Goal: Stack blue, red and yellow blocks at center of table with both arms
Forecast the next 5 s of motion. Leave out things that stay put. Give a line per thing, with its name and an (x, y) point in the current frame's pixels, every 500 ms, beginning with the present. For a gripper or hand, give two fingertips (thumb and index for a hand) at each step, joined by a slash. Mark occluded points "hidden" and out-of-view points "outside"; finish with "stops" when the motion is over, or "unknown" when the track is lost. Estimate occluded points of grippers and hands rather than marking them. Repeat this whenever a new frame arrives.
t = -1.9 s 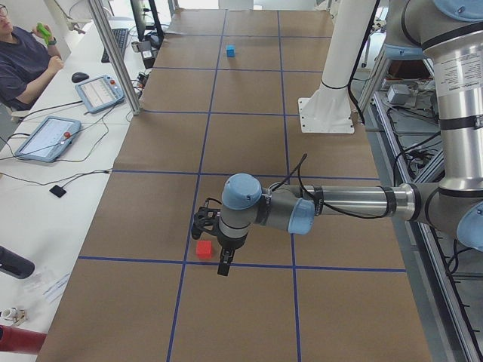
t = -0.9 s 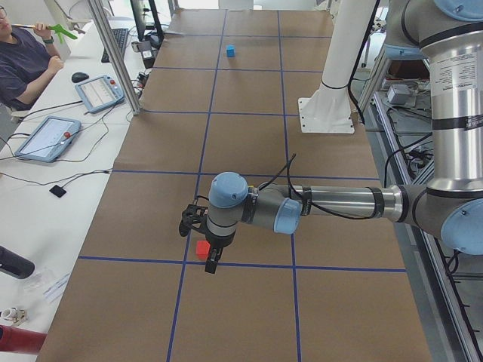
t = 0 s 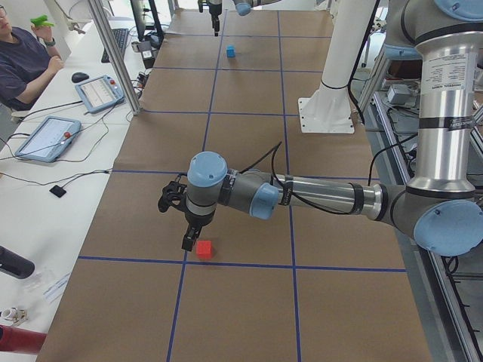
blue block: (230, 51) (230, 51) (230, 51) (230, 51) (230, 51) (223, 50) (213, 48) (211, 59) (215, 80) (219, 101) (223, 108)
robot's left gripper: (189, 247)/(201, 222) (187, 246)/(199, 222) (187, 246)/(199, 222) (188, 247)/(199, 222) (188, 247)/(199, 222) (186, 245)/(198, 221) (183, 244)/(195, 220) (183, 246)/(195, 221) (183, 246)/(194, 221) (180, 246)/(191, 222) (179, 247)/(190, 222)
robot's right gripper: (216, 36)/(214, 28) (217, 46)/(216, 38) (223, 47)/(223, 40) (230, 53)/(229, 45) (234, 54)/(233, 47) (231, 55)/(230, 51) (219, 49)/(219, 46) (209, 68)/(209, 64) (219, 98)/(219, 92) (224, 108)/(225, 102) (228, 112)/(228, 106)

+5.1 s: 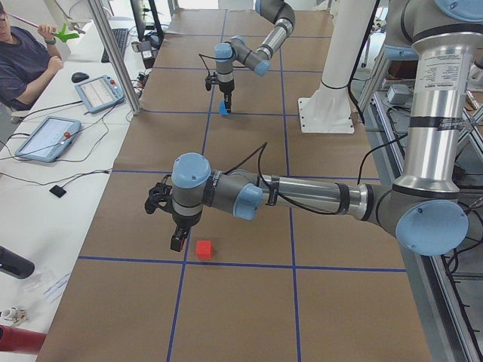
red block: (204, 250) (204, 250) (204, 250) (204, 250) (204, 250) (204, 250) (204, 250) (204, 250) (204, 250) (200, 241) (197, 231)
robot's left gripper: (179, 247)/(190, 222) (179, 247)/(190, 222) (177, 224)/(186, 201) (184, 206)/(188, 185) (184, 239)/(188, 217) (186, 254)/(191, 231) (188, 260)/(192, 237) (193, 258)/(196, 236) (200, 261)/(203, 239) (206, 264)/(208, 243) (204, 253)/(206, 240)
robot's right gripper: (229, 113)/(229, 106) (230, 115)/(230, 106) (219, 105)/(219, 95) (201, 74)/(201, 66) (196, 59)/(195, 51) stops

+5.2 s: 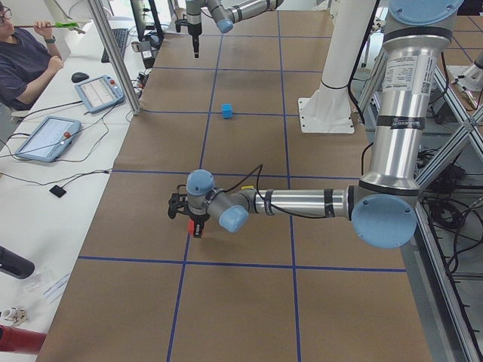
red block: (195, 227) (187, 179) (182, 135) (197, 119) (212, 104) (216, 104) (221, 103) (223, 103) stops
robot's left gripper: (199, 236)/(201, 224) (178, 162)/(180, 152) (193, 118)/(193, 110) (209, 109)/(209, 102) (216, 110)/(216, 103) (223, 109)/(221, 103) (225, 108)/(224, 102) (228, 108)/(227, 101) (229, 108)/(227, 101) (230, 105)/(228, 94) (223, 100)/(222, 88)

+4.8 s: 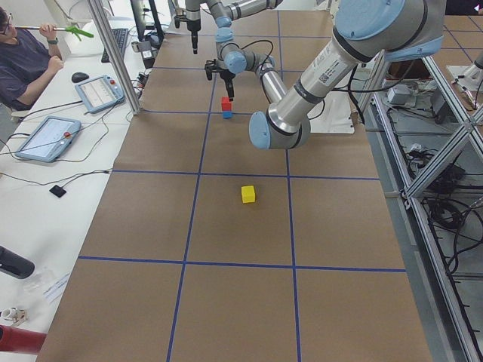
yellow block: (248, 194) (248, 194) (248, 194) (248, 194) (248, 194) (248, 194) (248, 194) (248, 193) (244, 174) (240, 155) (235, 136)
hand (raised, with wristwatch) on the left: (41, 29)/(45, 25) (41, 29)/(41, 21) (40, 28)/(41, 21) (39, 27)/(41, 21) (38, 26)/(41, 20) (37, 26)/(37, 19) (35, 25)/(33, 19) (33, 26)/(36, 22) (35, 27)/(38, 22) (37, 27)/(41, 23) (38, 27)/(42, 23)
robot's left gripper: (229, 99)/(227, 88) (209, 123)/(212, 109) (212, 178)/(217, 161) (215, 199)/(216, 180) (222, 199)/(220, 182) (229, 200)/(226, 183) (235, 199)/(232, 182) (241, 202)/(239, 185) (247, 198)/(245, 186) (251, 177)/(250, 167) (225, 128)/(224, 120)

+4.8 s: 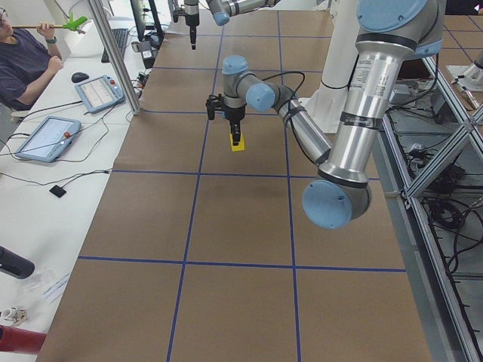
yellow block: (237, 143) (231, 124) (225, 106) (220, 89) (222, 92) (224, 94) stops
robot's left gripper: (235, 146)/(234, 137) (208, 101)/(209, 93) (210, 86)/(210, 79) (218, 92)/(218, 86) (220, 96)/(221, 90) (222, 97)/(222, 91) (223, 98)/(223, 91) (223, 98)/(223, 90) (218, 96)/(218, 84) (195, 129)/(199, 115) (160, 204)/(173, 186)

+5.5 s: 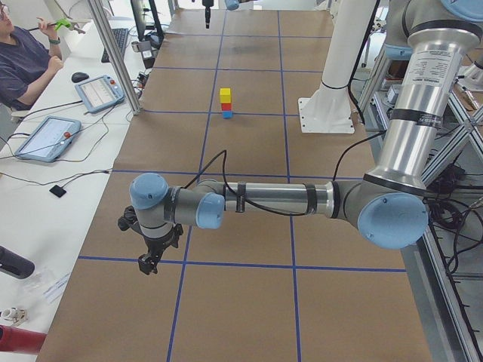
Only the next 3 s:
robot's left gripper: (155, 270)/(174, 248) (158, 288)/(178, 265) (164, 282)/(179, 256) (174, 269)/(185, 243) stops
robot's right gripper: (207, 29)/(207, 22) (219, 7)/(218, 1) (226, 2)/outside (228, 2)/outside (227, 2)/outside (228, 2)/outside (233, 1)/outside

